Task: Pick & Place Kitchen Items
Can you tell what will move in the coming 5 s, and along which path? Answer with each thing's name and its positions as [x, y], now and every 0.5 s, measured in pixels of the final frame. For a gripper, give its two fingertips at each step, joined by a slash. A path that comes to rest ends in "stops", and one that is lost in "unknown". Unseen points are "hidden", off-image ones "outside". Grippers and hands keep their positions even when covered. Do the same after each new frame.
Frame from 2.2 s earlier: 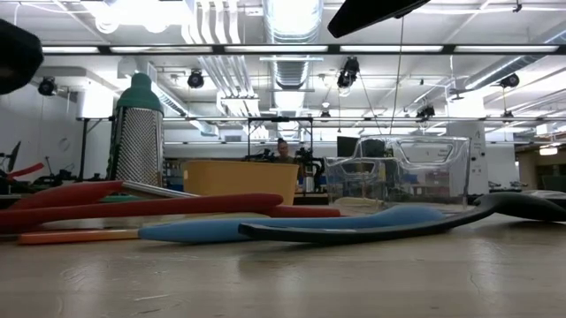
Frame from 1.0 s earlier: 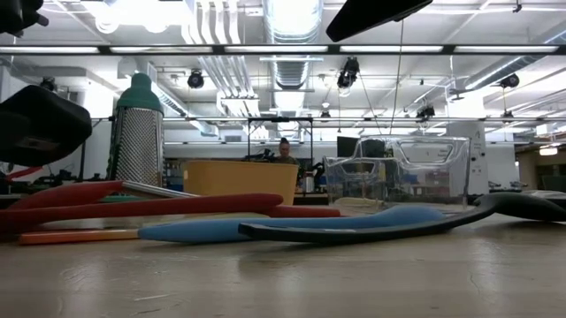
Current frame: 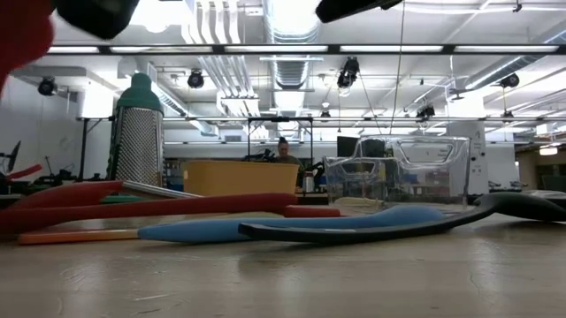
red utensil with hanging hole: [16, 37] [157, 26] hidden [261, 3] [281, 1] [293, 1] [301, 2] hidden hidden hidden hidden
robot's right gripper: [324, 13]/[324, 13] outside outside outside outside outside outside outside outside outside outside

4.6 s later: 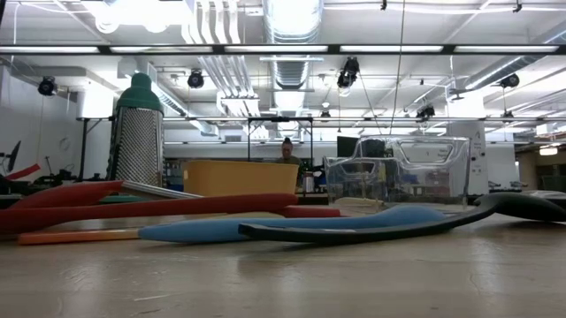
robot's right gripper: outside outside outside outside outside [499, 68]/[499, 68] [412, 71]/[412, 71] [376, 1]/[376, 1] outside outside outside

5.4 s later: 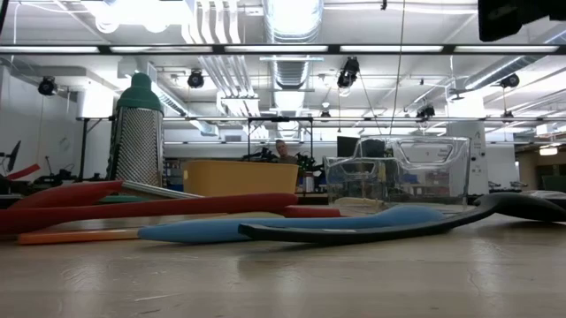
robot's left gripper: outside outside outside outside outside outside outside outside [220, 80]/[217, 70] [220, 142]/[221, 145] [226, 186]/[229, 200]
robot's right gripper: outside outside outside [522, 4]/[522, 4] [522, 16]/[522, 16] [523, 17]/[522, 17] [526, 64]/[526, 64] stops

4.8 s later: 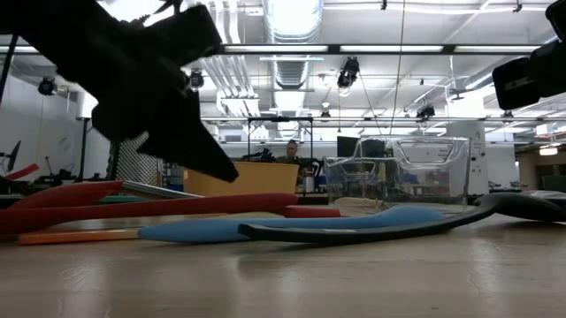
red silicone spoon: [138, 210] [138, 210] [138, 210] [144, 209] [159, 179] [178, 130] [198, 81] [216, 83] [233, 98] [246, 113] [240, 129]
robot's left gripper: [228, 166]/[233, 175] [229, 210]/[231, 227] [229, 212]/[231, 228] [231, 214]/[231, 225] [241, 208]/[240, 215] [260, 150]/[259, 154] [270, 62]/[271, 67] [274, 108]/[277, 110] [264, 115]/[269, 116] [281, 105]/[286, 103] [274, 123]/[279, 122]

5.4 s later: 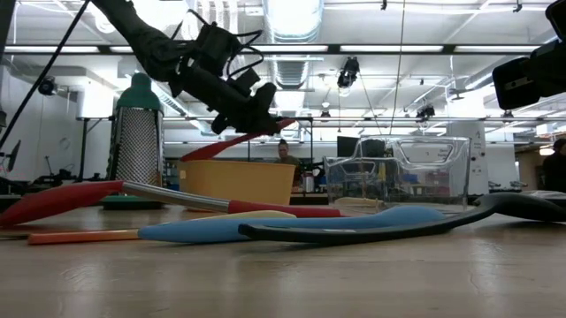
red silicone spoon: [235, 141] [239, 154] [242, 166] [242, 171] [242, 172] [242, 176] stops
robot's left gripper: [271, 128]/[276, 126] [274, 127]/[279, 125] [274, 153]/[280, 152] [273, 161]/[279, 160] [273, 163]/[279, 162] [270, 168]/[277, 166] [266, 155]/[273, 153] [274, 115]/[274, 109] [253, 96]/[245, 84] [255, 186]/[254, 183] [235, 222]/[233, 223]

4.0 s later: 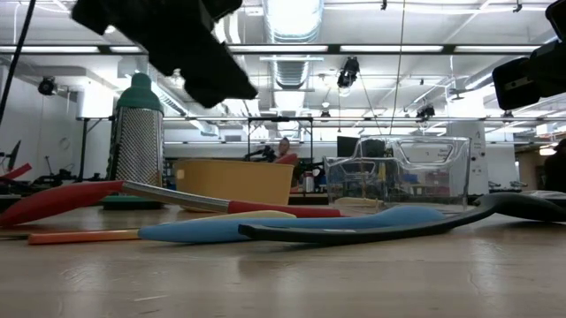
wooden utensil: [164, 223] [166, 223] [168, 223] [172, 223] [192, 207] [269, 134] [310, 82] [340, 68] [358, 108] [370, 139] [367, 168]
robot's left gripper: [253, 96]/[245, 84] [255, 186]/[254, 183] [235, 222]/[233, 223] [239, 232]/[237, 235] [245, 224]/[242, 226] [301, 121]/[300, 119] [355, 59]/[358, 57] [338, 49]/[341, 43] [364, 83]/[368, 77] [377, 117]/[381, 111] [378, 124]/[385, 114]

